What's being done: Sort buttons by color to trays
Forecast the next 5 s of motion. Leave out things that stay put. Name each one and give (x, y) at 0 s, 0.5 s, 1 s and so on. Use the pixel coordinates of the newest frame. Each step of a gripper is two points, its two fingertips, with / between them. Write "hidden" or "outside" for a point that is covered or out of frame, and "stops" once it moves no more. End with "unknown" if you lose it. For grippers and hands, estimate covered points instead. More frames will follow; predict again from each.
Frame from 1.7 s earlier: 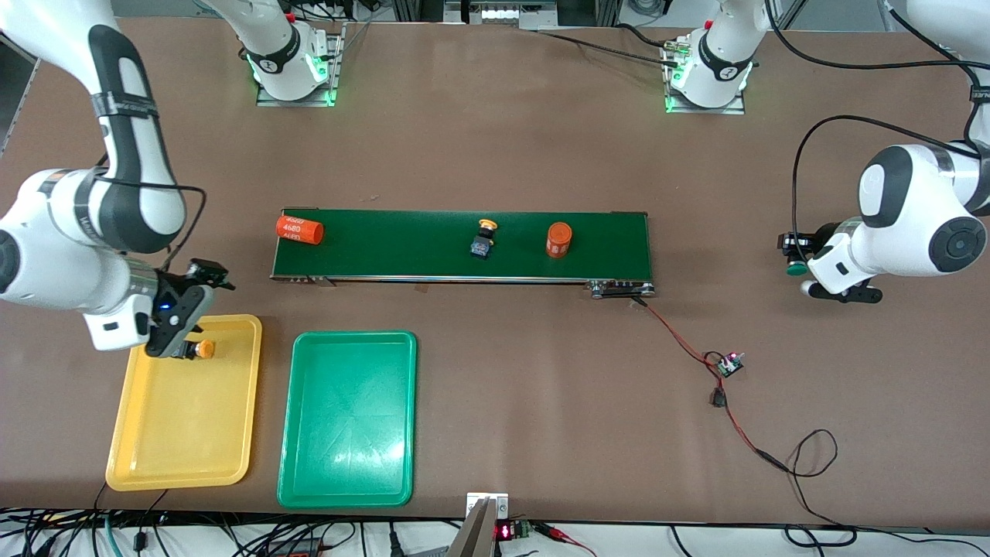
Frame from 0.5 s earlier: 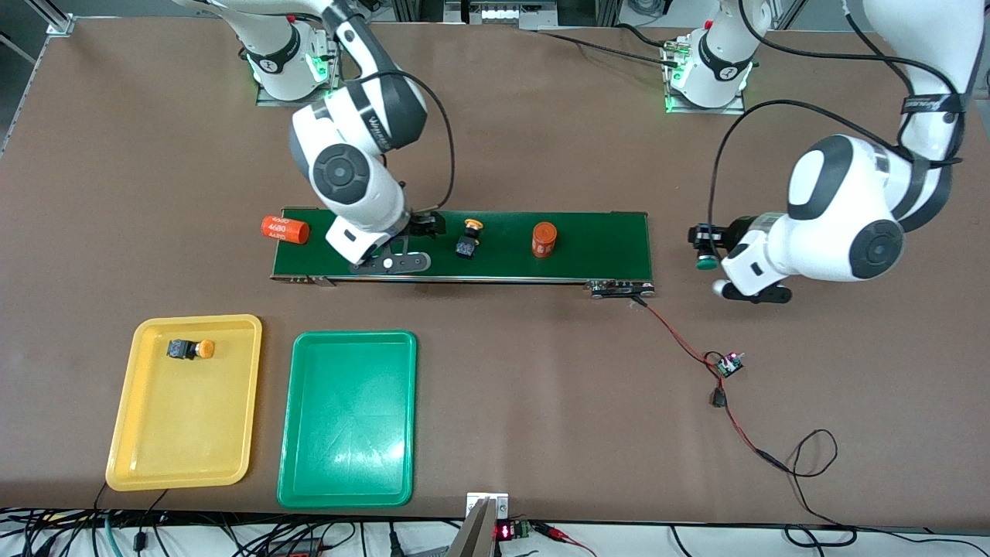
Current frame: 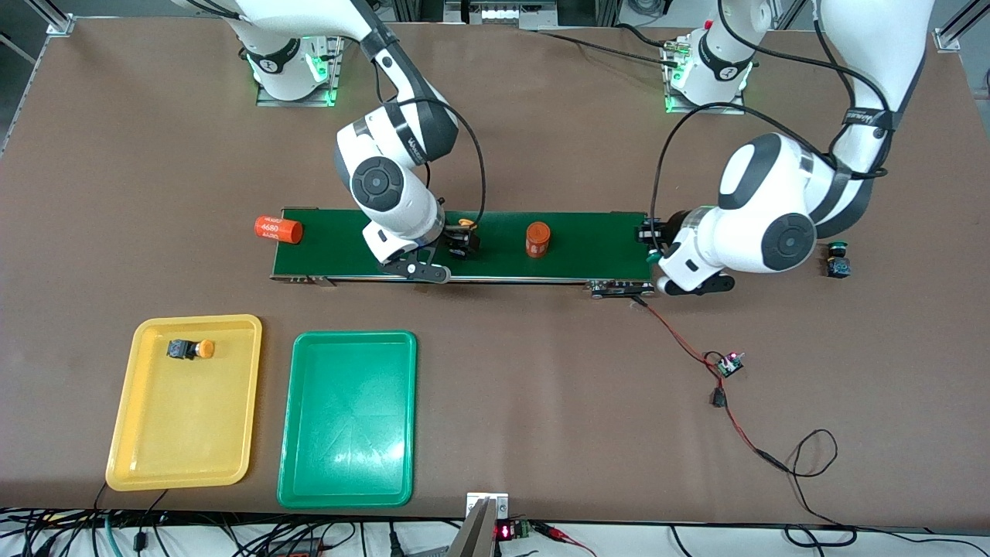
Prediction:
orange cylinder: (278, 229) (264, 222) (249, 215) (250, 210) (251, 208) hidden hidden (251, 209) stops
orange cylinder: (537, 240) (531, 240) (526, 240) (520, 239) (513, 238) (508, 238) (502, 238) (497, 238) (491, 238) (484, 238) (478, 238)
yellow push button with black body: (463, 237) (458, 237) (454, 237) (451, 237) (443, 243) (400, 263) (316, 293) (226, 318) (213, 334) (210, 356) (216, 371)
green push button with black body: (651, 241) (628, 241) (604, 240) (595, 240) (591, 240) (585, 240) (580, 240) (575, 240) (568, 240) (563, 240) (557, 240)
robot's left gripper: (639, 231)/(657, 230) (599, 233)/(616, 231) (589, 229)/(607, 227) (582, 231)/(621, 227) (643, 242)/(684, 232) (740, 249)/(786, 243) (802, 242)/(849, 243) (823, 255)/(865, 263) (820, 262)/(852, 269) (828, 261)/(845, 265) (822, 256)/(841, 260)
robot's right gripper: (425, 242)/(466, 249) (424, 244)/(464, 253) (425, 243)/(463, 251) (433, 245)/(454, 250) (432, 247)/(449, 251) (402, 269)/(420, 271) (303, 307)/(323, 305) (225, 328)/(241, 317) (212, 348)/(221, 331) (209, 369)/(213, 351) (215, 378)/(217, 361)

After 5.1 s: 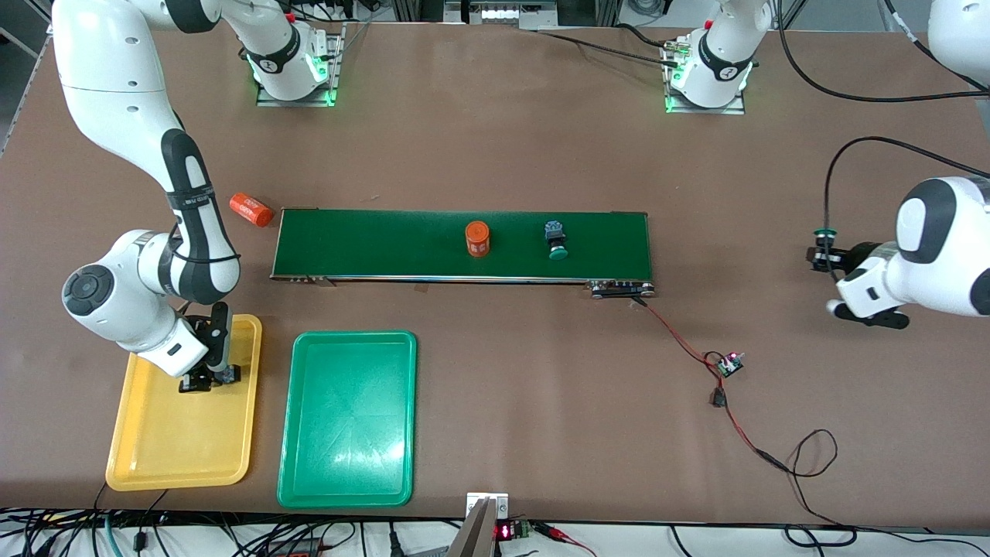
orange cylinder: (476, 238) (471, 238) (466, 238) (460, 238) (454, 238) (447, 238) (441, 238) (435, 238) (428, 237) (422, 237) (416, 237)
green push button with black body: (555, 240) (550, 240) (545, 240) (539, 240) (533, 240) (527, 239) (521, 238) (514, 238) (509, 238) (502, 238) (496, 238)
green push button with black body: (824, 249) (746, 245) (677, 249) (620, 250) (615, 241) (611, 239) (606, 238) (599, 238) (594, 238) (588, 238) (582, 238)
robot's left gripper: (810, 254)/(829, 258) (732, 249)/(750, 250) (653, 258)/(670, 257) (608, 258)/(625, 256) (605, 245)/(623, 243) (606, 254)/(645, 250) (688, 269)/(734, 264) (797, 266)/(851, 264) (828, 220)/(888, 218) (827, 210)/(888, 208) (822, 206)/(883, 205)
robot's right gripper: (216, 383)/(219, 360) (212, 382)/(224, 339) (192, 363)/(215, 319) (180, 315)/(217, 285) (202, 278)/(247, 267) (131, 256)/(184, 256) (46, 225)/(102, 229) (75, 230)/(129, 233) (176, 246)/(228, 240) (251, 263)/(298, 252) (311, 259)/(357, 251)

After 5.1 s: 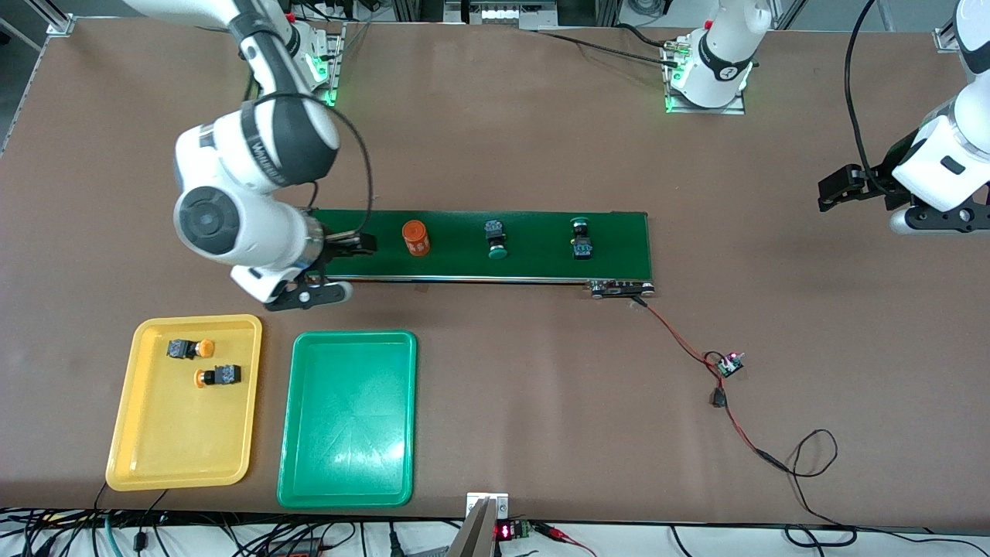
orange cylinder: (415, 237) hidden hidden (394, 237) (391, 237) (385, 237) (379, 237) hidden (367, 237) (362, 237) (357, 237)
green push button with black body: (495, 238) (489, 238) (482, 238) (478, 238) (471, 238) (467, 238) (463, 239) (432, 255) (343, 315) (320, 347) (320, 358)
green push button with black body: (582, 238) (574, 238) (569, 238) (563, 238) (557, 238) (552, 238) (546, 238) (540, 237) (535, 237) (529, 237) (524, 237)
robot's right gripper: (321, 257)/(368, 250) (409, 250)/(455, 248) (437, 248)/(480, 250) (451, 243)/(493, 244) (443, 238)/(484, 239) (449, 235)/(479, 236) (451, 232)/(472, 232) (445, 246)/(463, 247) (327, 328)/(346, 329) (321, 349)/(339, 349) (313, 358)/(331, 357)

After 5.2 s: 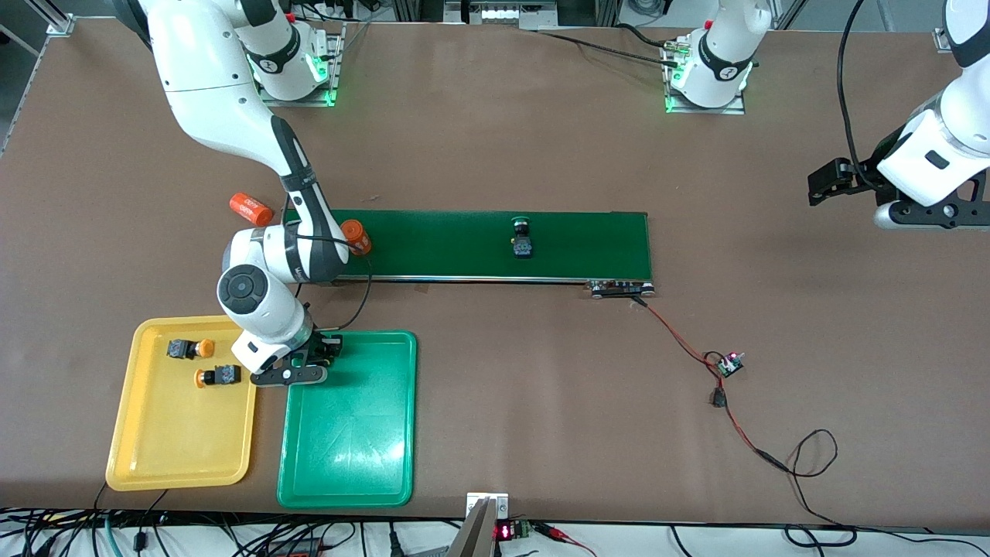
orange cylinder: (354, 237) (349, 237) (343, 237) (340, 237) hidden (323, 237) (319, 237) (313, 237) (307, 237) (301, 237) (294, 237)
green push button with black body: (521, 237) (516, 237) (510, 237) (505, 237) (498, 237) (492, 237) (487, 237) (482, 237) (478, 237) (472, 243) (431, 283)
robot's right gripper: (310, 359)/(328, 357) (295, 355)/(333, 352) (305, 329)/(351, 324) (356, 288)/(401, 285) (393, 253)/(437, 253) (425, 239)/(468, 240) (447, 235)/(488, 237) (452, 238)/(493, 240) (457, 242)/(490, 244) (464, 245)/(481, 246) (415, 301)/(432, 304)

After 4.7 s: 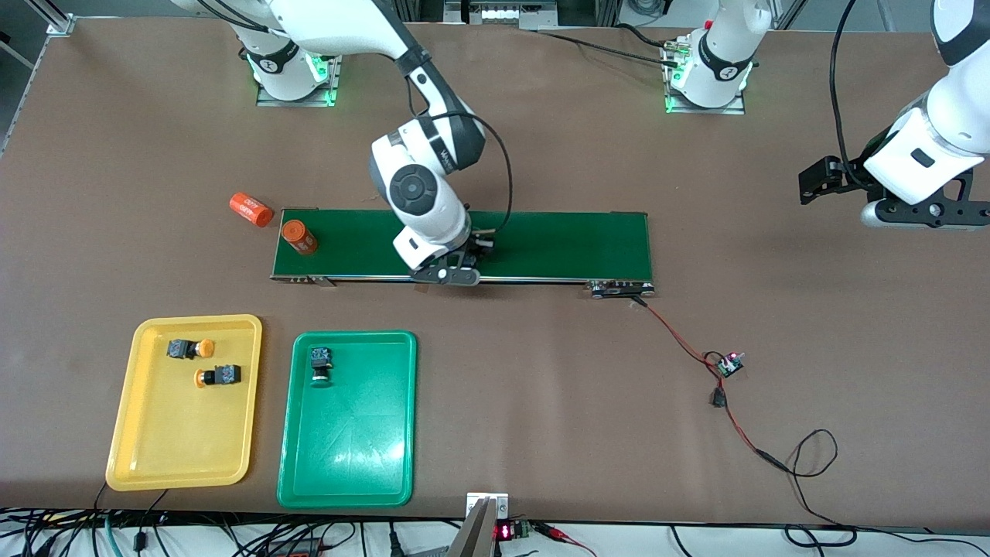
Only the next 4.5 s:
orange cylinder: (299, 237) (291, 237) (285, 237) (275, 236) (265, 235) (263, 243) hidden hidden hidden (266, 241)
green push button with black body: (469, 246) (406, 307) (381, 331) (369, 344) (359, 355) (359, 361) stops
robot's right gripper: (459, 256)/(476, 257) (401, 315)/(418, 317) (382, 338)/(400, 339) (349, 362)/(368, 363) (344, 370)/(362, 370) (346, 368)/(366, 368) (336, 351)/(379, 351) (249, 318)/(298, 320) (86, 255)/(143, 261) (32, 208)/(93, 213)

